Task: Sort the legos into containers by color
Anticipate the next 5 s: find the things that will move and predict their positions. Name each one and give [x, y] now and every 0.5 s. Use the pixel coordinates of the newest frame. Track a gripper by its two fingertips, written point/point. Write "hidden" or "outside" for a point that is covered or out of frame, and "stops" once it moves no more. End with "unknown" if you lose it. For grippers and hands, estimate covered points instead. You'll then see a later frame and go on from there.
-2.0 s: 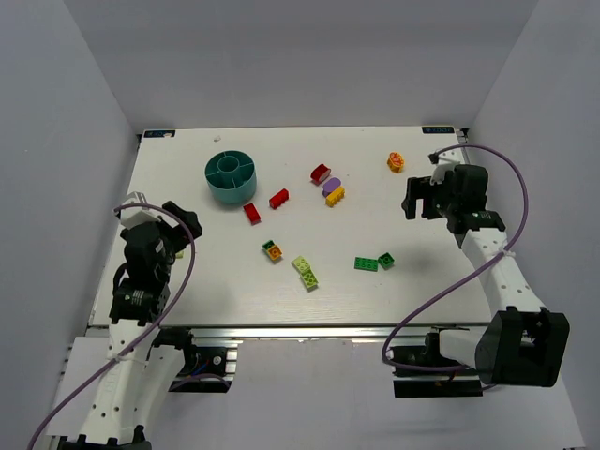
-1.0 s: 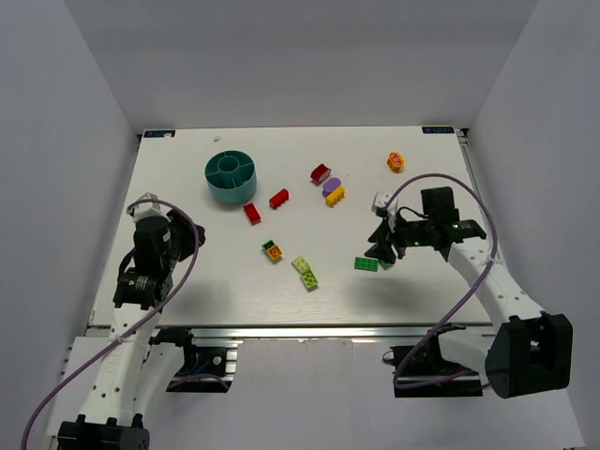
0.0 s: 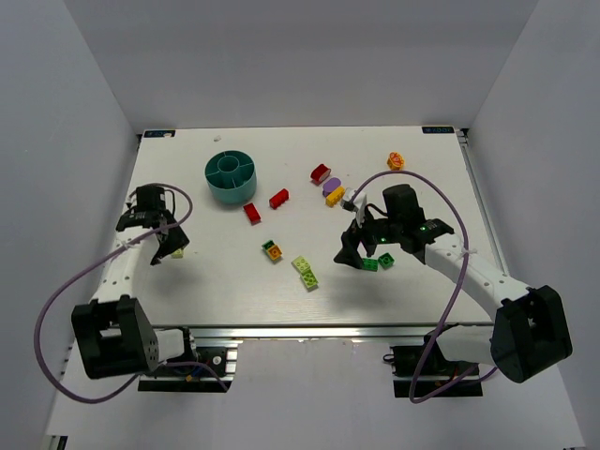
small lime green brick: [178, 251] [178, 251] [178, 251] [185, 241] [204, 212] [222, 182] [223, 175] [220, 172] [215, 173] [217, 167] hidden
robot's left gripper: [159, 260]/[180, 248] [166, 252]/[184, 246] [169, 252]/[185, 248] [173, 251]/[183, 248] [186, 229]/[195, 224] [209, 194]/[217, 189] [222, 178]/[230, 173] [222, 172]/[229, 166] [215, 178]/[223, 174] [207, 178]/[217, 176] [211, 170]/[220, 168]
robot's right gripper: [334, 259]/[344, 236] [334, 259]/[344, 236] [334, 260]/[345, 237] [335, 261]/[345, 238] [337, 257]/[344, 242] [337, 241]/[338, 240] stops

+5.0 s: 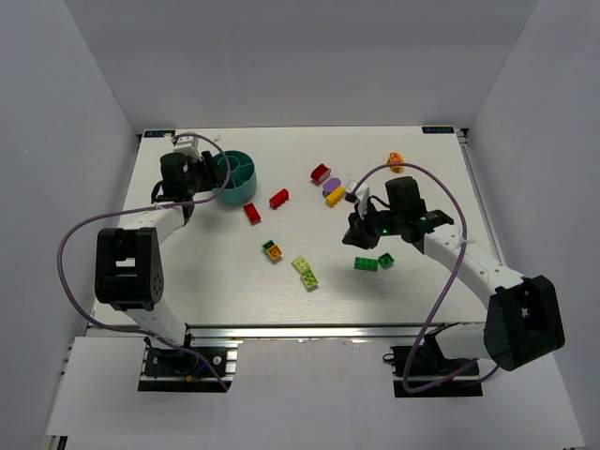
lime green brick: [309, 279] [309, 279] [309, 279] [309, 279] hidden hidden hidden [271, 235] [263, 225] [256, 222] [254, 223]
robot's left gripper: [210, 173]/[225, 171] [212, 169]/[219, 168] [176, 192]/[200, 178] [173, 236]/[195, 216] [172, 244]/[194, 224] [170, 248]/[192, 228] [176, 246]/[196, 227] [195, 243]/[213, 228] [217, 238]/[230, 227] [225, 231]/[235, 221] [235, 232]/[245, 222]
robot's right gripper: [342, 240]/[344, 237] [339, 251]/[347, 234] [307, 275]/[319, 253] [300, 278]/[316, 262] [303, 288]/[317, 275] [307, 283]/[314, 275] [306, 279]/[308, 269] [279, 252]/[277, 239] [260, 228]/[259, 215] [256, 231]/[255, 218] [253, 231]/[252, 219]

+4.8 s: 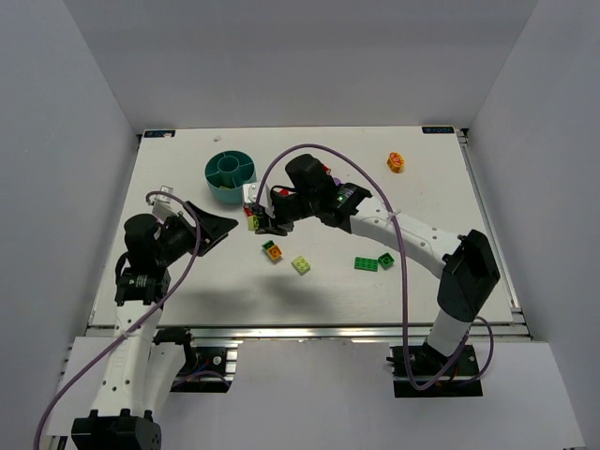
lime green brick: [254, 222] [253, 224] hidden [252, 227] [231, 197] [216, 176] [218, 177] [218, 180] stops
robot's left gripper: [227, 231]/[237, 221] [237, 230]/[247, 221] [246, 229]/[255, 222] [251, 225]/[256, 222] [245, 216]/[251, 213] [204, 178]/[210, 173] [210, 175]/[216, 169] [211, 176]/[216, 170] [210, 184]/[223, 168] [202, 182]/[212, 173] [201, 240]/[215, 226]
robot's right gripper: [255, 232]/[254, 219] [252, 232]/[251, 220] [251, 233]/[250, 221] [252, 235]/[250, 223] [256, 246]/[256, 216] [305, 221]/[305, 221] [317, 223]/[319, 217] [319, 221]/[321, 216] [316, 228]/[322, 213] [294, 262]/[304, 244] [293, 268]/[307, 253]

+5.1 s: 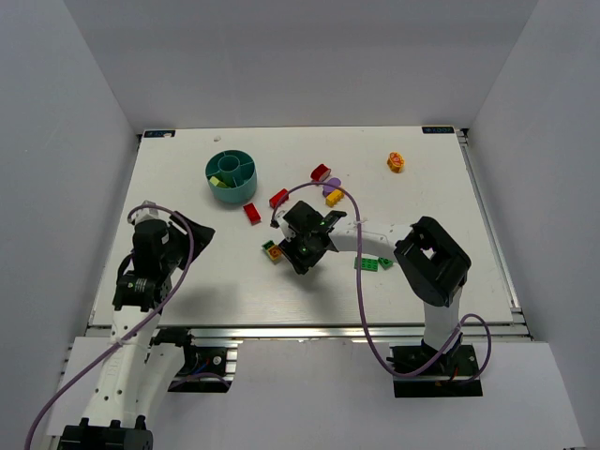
lime green brick: hidden hidden hidden [261, 232] [254, 230] [255, 233] [236, 208] [221, 179] [222, 181] [228, 181] [228, 180]
robot's left gripper: [197, 244]/[211, 229] [220, 247]/[232, 234] [226, 242]/[238, 230] [238, 235]/[246, 226] [243, 234]/[250, 226] [255, 232]/[256, 230] [227, 208]/[231, 205] [217, 175]/[219, 170] [218, 181]/[219, 175] [223, 181]/[224, 176] [224, 179]/[225, 174]
robot's right gripper: [298, 272]/[307, 262] [298, 273]/[303, 264] [279, 250]/[279, 238] [261, 236]/[261, 224] [257, 239]/[256, 227] [255, 241]/[254, 230] [278, 230]/[284, 202] [307, 218]/[307, 218] stops

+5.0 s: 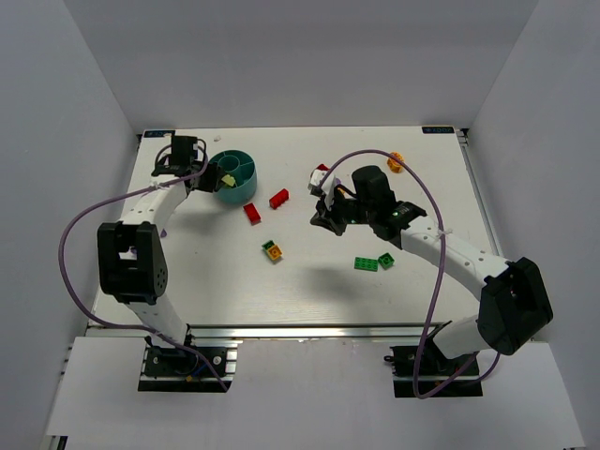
dark green brick: [271, 250] [271, 250] [271, 250] [271, 250] [271, 250] [271, 250] hidden hidden hidden [276, 217] [273, 223]
small orange brick: [274, 252] [274, 252] [274, 252] [274, 252] [274, 252] [274, 252] [274, 252] [274, 252] [277, 241] [283, 220] [283, 222]
robot's left gripper: [224, 180]/[225, 175] [223, 180]/[224, 175] [221, 180]/[222, 174] [220, 182]/[223, 168] [221, 177]/[224, 164] [203, 216]/[222, 197] [187, 247]/[207, 227] [183, 254]/[204, 232] [184, 257]/[205, 235] [198, 255]/[216, 235] [230, 231]/[241, 222]
robot's right gripper: [311, 221]/[311, 221] [311, 221]/[311, 221] [311, 221]/[311, 221] [311, 221]/[311, 221] [307, 236]/[315, 212] [291, 223]/[304, 202] [269, 254]/[283, 240] [270, 255]/[284, 243] [267, 257]/[280, 246] [270, 256]/[277, 249] [281, 226]/[282, 217]

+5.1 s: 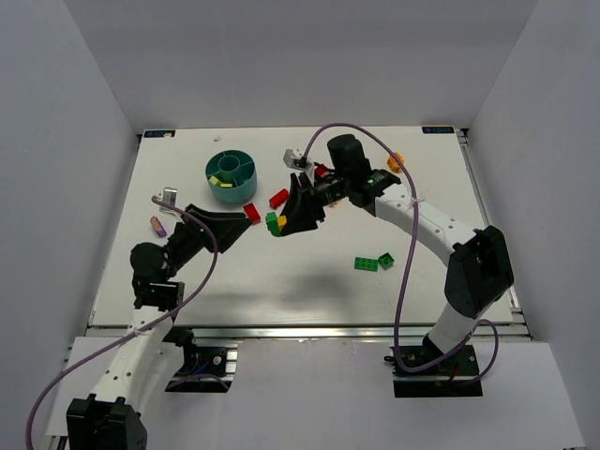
dark green brick: [273, 224] [269, 217] [264, 223] [264, 224] [246, 202] [217, 170] [199, 150] hidden hidden hidden hidden
small orange brick: [282, 223] [279, 215] [273, 221] [273, 223] [280, 218] [292, 211] [298, 206] [301, 206] [305, 205] stops
robot's left gripper: [244, 213]/[251, 219] [253, 214]/[261, 223] [258, 214]/[265, 222] [263, 216]/[265, 220] [259, 211]/[263, 214] [217, 170]/[224, 168] [191, 148]/[200, 142] [192, 148]/[201, 143] [202, 144]/[210, 141] [205, 146]/[214, 144] [205, 151]/[214, 149]
robot's right gripper: [279, 232]/[276, 224] [275, 224]/[272, 217] [269, 230]/[266, 224] [268, 231]/[265, 226] [276, 227]/[273, 222] [288, 220]/[288, 214] [294, 215]/[296, 207] [297, 216]/[299, 207] [301, 212]/[303, 204] stops

